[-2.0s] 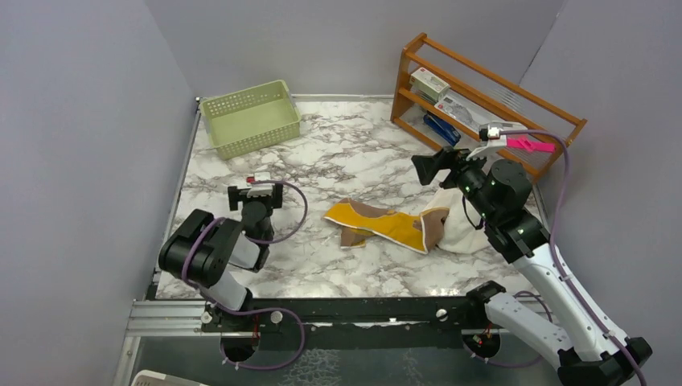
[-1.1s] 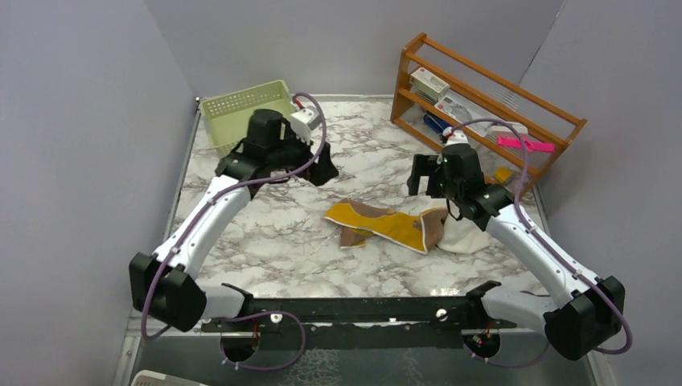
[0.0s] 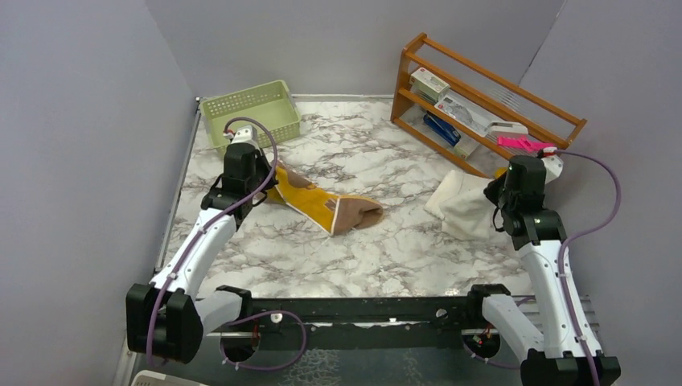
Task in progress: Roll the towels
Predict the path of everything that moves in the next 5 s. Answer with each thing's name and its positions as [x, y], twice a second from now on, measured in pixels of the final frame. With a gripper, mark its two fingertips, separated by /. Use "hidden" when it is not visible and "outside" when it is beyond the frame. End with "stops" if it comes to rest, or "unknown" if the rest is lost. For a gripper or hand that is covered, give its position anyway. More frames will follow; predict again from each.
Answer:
brown and yellow bear towel: [323, 203] [320, 204] [318, 204] [313, 202] [308, 198] [306, 199] [306, 201] [313, 194] [324, 183] [335, 187] [348, 197]
robot's left gripper: [274, 172]/[275, 172] [272, 180]/[272, 180] [262, 181]/[262, 181] [252, 183]/[253, 183] [244, 166]/[244, 166] [240, 172]/[241, 171] [242, 182]/[242, 182] [244, 188]/[244, 187] [239, 179]/[239, 179] [233, 177]/[233, 177] [253, 197]/[254, 197]
robot's right gripper: [493, 183]/[496, 186] [418, 159]/[452, 159] [324, 206]/[348, 188] [330, 209]/[344, 197] [365, 179]/[367, 178] [356, 194]/[375, 182] [327, 190]/[342, 178] [332, 198]/[339, 193] [353, 182]/[355, 181] [393, 179]/[395, 178] [411, 181]/[413, 180]

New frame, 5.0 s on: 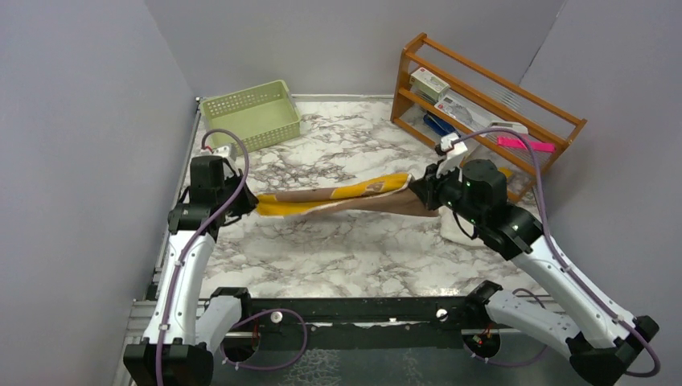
brown and yellow bear towel: [350, 197] [320, 237] [312, 233] [303, 229] [298, 227] [298, 221] [301, 199] [313, 200] [325, 201] [335, 201] [339, 198]
robot's left gripper: [255, 200]/[256, 200] [256, 185]/[256, 185] [248, 169]/[249, 169] [247, 175]/[248, 175] [246, 175]/[247, 174] [246, 174]/[246, 174] [233, 154]/[234, 154] [237, 211]/[238, 211] [251, 198]/[252, 198] [232, 156]/[260, 145] [253, 214]/[276, 204]
robot's right gripper: [412, 182]/[414, 181] [382, 179]/[411, 171] [359, 227]/[382, 214] [348, 253]/[363, 245] [340, 253]/[349, 249] [338, 240]/[340, 239] [354, 160]/[356, 160] [415, 186]/[417, 185] [394, 197]/[396, 197] [389, 157]/[410, 157] [383, 200]/[401, 202]

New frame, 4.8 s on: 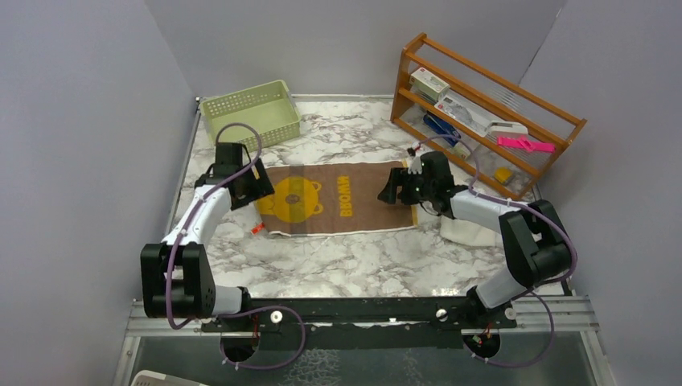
brown and yellow bear towel: [336, 198] [345, 197] [351, 196] [352, 195] [353, 192] [350, 199] [340, 215] stops
robot's left gripper: [249, 201]/[272, 190] [253, 205]/[276, 194] [268, 209]/[284, 201] [294, 190]/[304, 186] [290, 180]/[301, 176] [282, 193]/[294, 188] [254, 206]/[271, 197] [242, 185]/[257, 179] [254, 191]/[265, 187] [256, 190]/[259, 189] [254, 189]/[254, 189]
robot's right gripper: [380, 196]/[398, 195] [403, 188]/[420, 194] [407, 187]/[424, 193] [408, 187]/[426, 194] [409, 189]/[427, 195] [407, 198]/[424, 204] [398, 209]/[416, 214] [399, 148]/[421, 149] [397, 160]/[419, 161] stops

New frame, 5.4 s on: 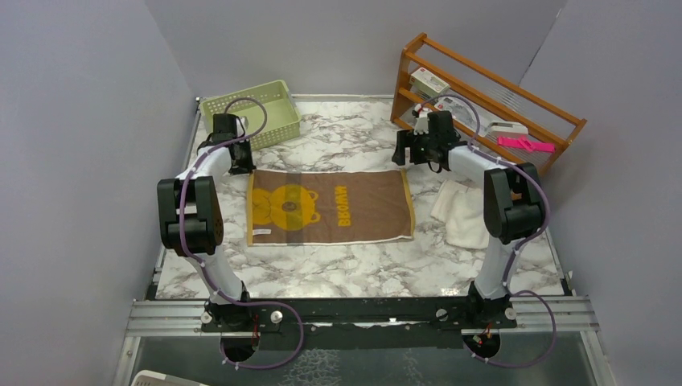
brown and yellow bear towel: [330, 208] [319, 200] [314, 196] [316, 197] [319, 195] [325, 185] [331, 189] [336, 200] [338, 204] stops
robot's left gripper: [250, 171]/[251, 171] [244, 146]/[244, 146] [246, 159]/[247, 159] [242, 162]/[242, 162] [241, 163]/[241, 163] [243, 161]/[243, 161] [248, 177]/[248, 177] [253, 196]/[253, 196] [253, 201]/[253, 201] [254, 216]/[260, 214] [243, 192]/[267, 183]
robot's right gripper: [392, 159]/[413, 156] [392, 167]/[409, 164] [389, 171]/[402, 168] [390, 174]/[397, 171] [395, 171]/[396, 171] [393, 142]/[394, 141] [404, 166]/[406, 166] [414, 177]/[415, 176] [417, 181]/[418, 181] [414, 201]/[429, 201] [416, 176]/[439, 177]

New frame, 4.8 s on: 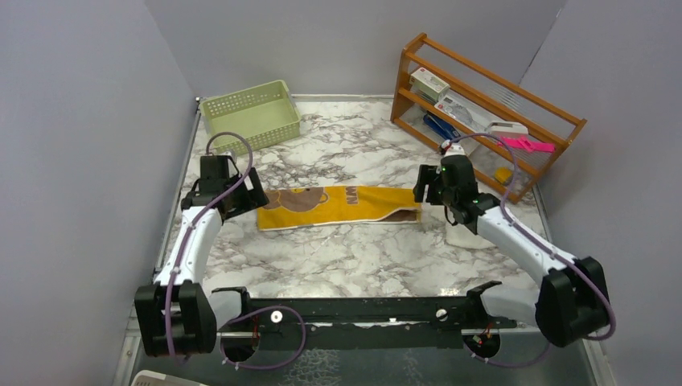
brown and yellow bear towel: [339, 207] [339, 207] [339, 207] [344, 200] [344, 199] [344, 199] [338, 197] [304, 193] [313, 196] [329, 199] [335, 205]
robot's left gripper: [242, 210]/[268, 200] [267, 198]/[276, 194] [279, 224]/[287, 218] [275, 213]/[284, 206] [246, 194]/[262, 187] [260, 204]/[271, 200] [275, 202]/[275, 201] [229, 186]/[229, 186] [274, 182]/[275, 182] [348, 185]/[349, 185] [351, 191]/[351, 192]
robot's right gripper: [416, 189]/[438, 190] [394, 184]/[409, 184] [389, 204]/[403, 205] [400, 192]/[414, 196] [400, 172]/[419, 175] [401, 165]/[419, 166] [402, 167]/[420, 168] stops

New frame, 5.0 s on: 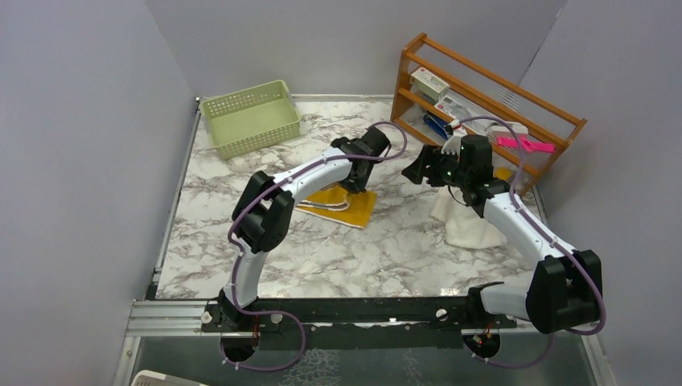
brown and yellow bear towel: [335, 205] [335, 203] [335, 205] [305, 189] [310, 194] [323, 200] [331, 202] [329, 198] [327, 197] [327, 198] [327, 204]
robot's left gripper: [351, 191]/[351, 191] [343, 182]/[343, 182] [333, 193]/[334, 193] [249, 147]/[249, 147] [264, 168]/[265, 168] [322, 188]/[323, 188] [342, 196]/[342, 197] [337, 199]/[355, 211] [301, 158]/[310, 159] [308, 180]/[312, 180] [307, 207]/[307, 207]
robot's right gripper: [404, 171]/[422, 172] [404, 171]/[422, 172] [405, 173]/[423, 174] [405, 173]/[424, 174] [405, 173]/[424, 174] [405, 174]/[424, 175] [405, 174]/[424, 175] [405, 175]/[424, 175] [373, 188]/[390, 186] [329, 188]/[339, 187] [345, 214]/[356, 211]

